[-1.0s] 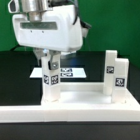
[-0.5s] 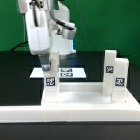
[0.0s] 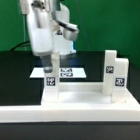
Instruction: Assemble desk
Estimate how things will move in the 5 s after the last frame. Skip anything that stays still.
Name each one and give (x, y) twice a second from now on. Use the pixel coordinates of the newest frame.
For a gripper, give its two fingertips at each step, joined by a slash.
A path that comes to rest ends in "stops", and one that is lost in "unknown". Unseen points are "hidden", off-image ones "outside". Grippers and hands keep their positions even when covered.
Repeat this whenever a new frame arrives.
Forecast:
gripper: (48, 67)/(48, 71) (44, 68)/(60, 71) (41, 70)/(69, 70) (45, 71)/(63, 70) (46, 71)/(56, 72) (49, 70)/(51, 73) (45, 70)/(53, 72) (37, 71)/(57, 71) (43, 73)/(71, 73) (46, 73)/(58, 74) (46, 73)/(55, 74)

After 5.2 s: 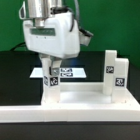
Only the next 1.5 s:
gripper: (48, 72)/(53, 74) (52, 72)/(51, 75) (53, 72)/(47, 75) (53, 71)/(46, 74)

